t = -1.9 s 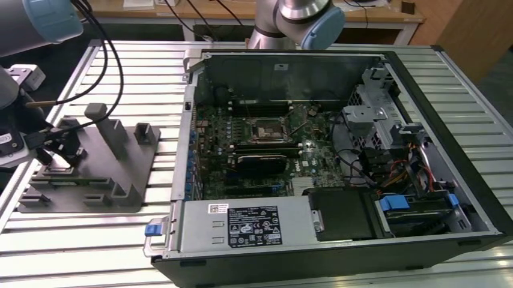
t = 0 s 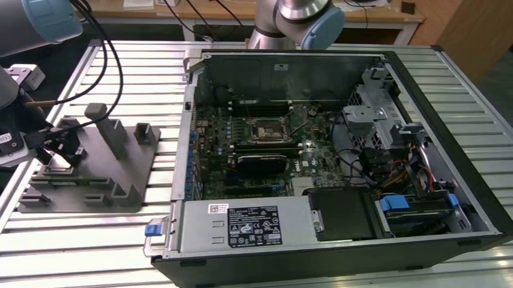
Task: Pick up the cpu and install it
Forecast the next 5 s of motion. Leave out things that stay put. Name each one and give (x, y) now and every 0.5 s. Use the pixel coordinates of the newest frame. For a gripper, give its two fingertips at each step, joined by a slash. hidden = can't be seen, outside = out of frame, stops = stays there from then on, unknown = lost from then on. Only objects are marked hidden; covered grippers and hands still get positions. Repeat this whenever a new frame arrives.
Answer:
silver square CPU: (59, 163) (59, 163) (59, 163) (59, 163) (59, 163) (59, 163) (57, 161) (55, 158) (52, 155) stops

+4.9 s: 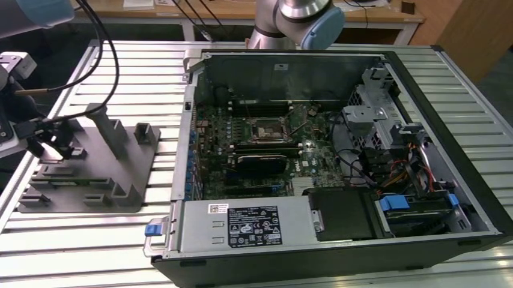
silver square CPU: (50, 153) (49, 152) (48, 151) (47, 150) (46, 149) (45, 147) (43, 146) (41, 144) (38, 141) (35, 138) (33, 136)
gripper: (68, 154)/(45, 154) (67, 153)/(44, 153) (67, 152)/(43, 152) (66, 151)/(43, 151) (65, 150)/(41, 150) (63, 148)/(39, 148) (61, 146)/(37, 146) (60, 145)/(36, 145) (59, 143)/(34, 143) (56, 140)/(31, 140) (53, 136)/(27, 136)

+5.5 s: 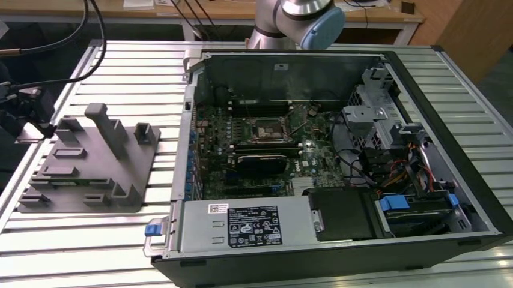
silver square CPU: (30, 133) (25, 128) (20, 123) (15, 116) (10, 109) (4, 102) (0, 97) hidden hidden hidden hidden
gripper: (50, 132)/(24, 133) (46, 128)/(19, 128) (41, 123)/(14, 123) (36, 117)/(9, 117) (31, 110)/(2, 110) (24, 102)/outside (19, 95)/outside (13, 88)/outside (7, 81)/outside (4, 77)/outside (4, 77)/outside

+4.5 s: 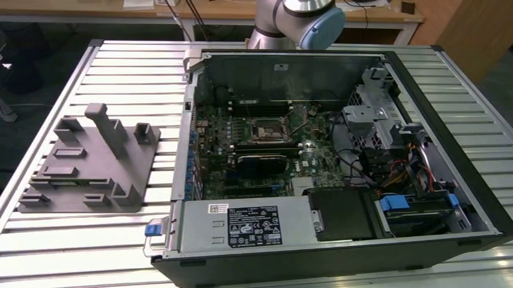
silver square CPU: hidden hidden hidden (0, 76) (4, 76) (10, 76) (16, 75) (22, 75) (28, 75) (35, 75) (41, 75)
gripper: (4, 77)/outside (4, 77)/outside (11, 77)/outside (18, 77)/outside (26, 77)/outside (33, 77)/(1, 77) (40, 77)/(8, 77) (47, 77)/(15, 77) (53, 77)/(21, 77) (59, 77)/(27, 77) (65, 77)/(34, 77)

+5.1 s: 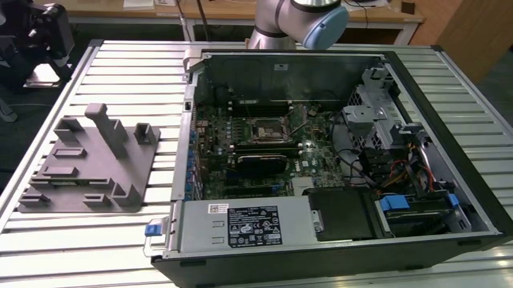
silver square CPU: (42, 75) (50, 75) (59, 74) (69, 74) (80, 74) (91, 74) (102, 74) (113, 74) (124, 74) (136, 74) (151, 74)
gripper: (67, 77)/(35, 77) (74, 77)/(42, 77) (82, 77)/(50, 77) (92, 77)/(60, 77) (101, 77)/(70, 77) (112, 77)/(81, 77) (122, 77)/(91, 77) (133, 77)/(102, 77) (144, 77)/(114, 77) (157, 77)/(127, 77) (171, 77)/(141, 77)

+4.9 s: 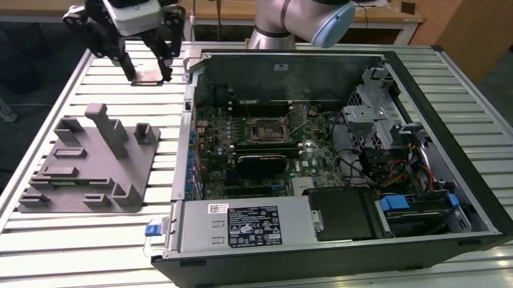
silver square CPU: (147, 74) (163, 74) (178, 74) (194, 74) (208, 74) (219, 74) (230, 74) (236, 74) (240, 76) (244, 77) (248, 79)
gripper: (168, 77)/(138, 77) (183, 77)/(153, 77) (198, 77)/(168, 77) (213, 77)/(184, 77) (226, 77)/(197, 77) (237, 77)/(208, 77) (247, 77)/(218, 77) (257, 77)/(228, 77) (264, 77)/(235, 77) stops

